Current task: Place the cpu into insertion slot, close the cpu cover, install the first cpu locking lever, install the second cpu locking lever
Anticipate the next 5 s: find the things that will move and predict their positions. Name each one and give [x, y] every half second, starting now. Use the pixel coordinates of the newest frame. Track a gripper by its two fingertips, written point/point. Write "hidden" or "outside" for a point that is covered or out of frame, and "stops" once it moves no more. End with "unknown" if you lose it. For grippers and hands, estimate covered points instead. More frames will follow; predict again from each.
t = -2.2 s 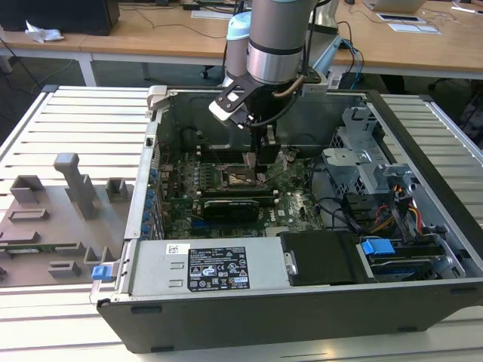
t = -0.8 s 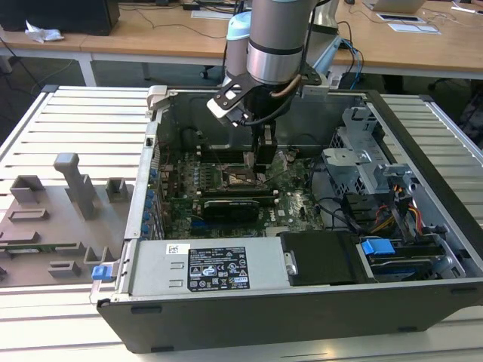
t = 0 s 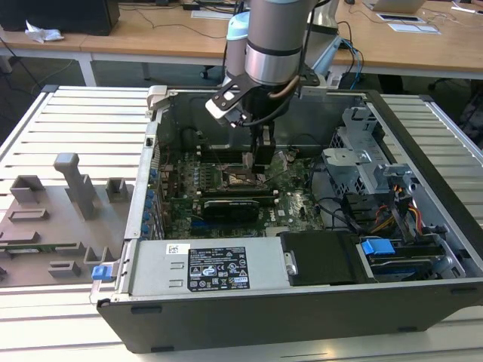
square silver CPU: [254, 161] [253, 162] [252, 163] [251, 164] [250, 165] [248, 167] [247, 168] [245, 169] [244, 170] stops
gripper: [257, 172]/[255, 156] [256, 173]/[254, 157] [255, 175]/[254, 159] [255, 177]/[253, 161] [253, 176]/[251, 160] [249, 176]/[248, 161] [248, 177]/[247, 162] [247, 179]/[246, 163] [245, 180]/[244, 165] stops

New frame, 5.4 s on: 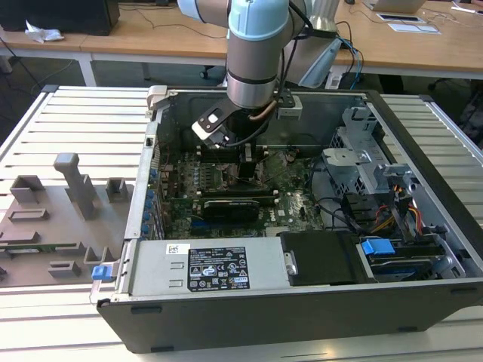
gripper: [242, 183]/[241, 168] [242, 184]/[241, 169] [242, 185]/[240, 169] [242, 185]/[240, 169] [242, 186]/[240, 168] [242, 185]/[240, 167] [243, 181]/[241, 164] [243, 172]/[241, 161] [243, 160]/[243, 159] [244, 151]/[244, 151] [245, 140]/[245, 140]

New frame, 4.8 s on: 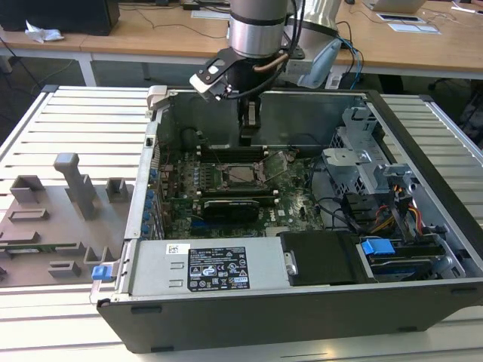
gripper: [244, 145]/[244, 144] [245, 136]/[245, 136] [245, 136]/[245, 135] [245, 136]/[245, 135] [245, 135]/[245, 135] [253, 136]/[253, 135] [265, 136]/[265, 135] [276, 136]/[276, 135] [288, 135]/[288, 135] [295, 136]/[295, 136] [297, 141]/[297, 141]

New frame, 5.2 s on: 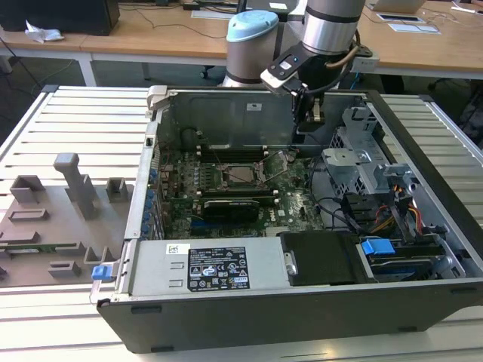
gripper: [296, 142]/[296, 142] [296, 144]/[296, 144] [296, 147]/[296, 146] [295, 150]/[295, 150] [294, 154]/[294, 154] [294, 157]/[294, 157] [294, 159]/[294, 159] [288, 160]/[288, 159] [283, 160]/[283, 160] [281, 160]/[281, 160] [279, 160]/[279, 160]

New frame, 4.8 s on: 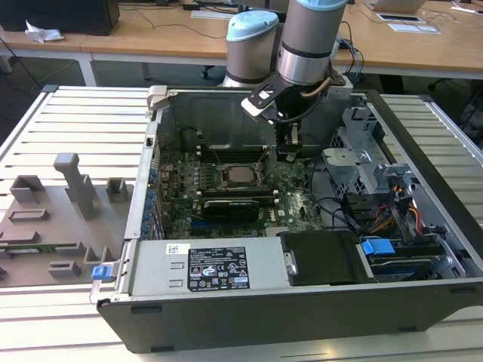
metal CPU socket cover: [267, 163] [265, 162] [264, 162] [263, 162] [262, 162] [261, 162] [260, 162] [252, 167] [244, 172] stops
gripper: [280, 160]/[280, 160] [277, 160]/[277, 160] [274, 160]/[274, 160] [272, 161]/[272, 160] [270, 161]/[270, 161] [268, 161]/[268, 161] [267, 161]/[267, 161] [266, 161]/[266, 161] [265, 161]/[265, 161] stops

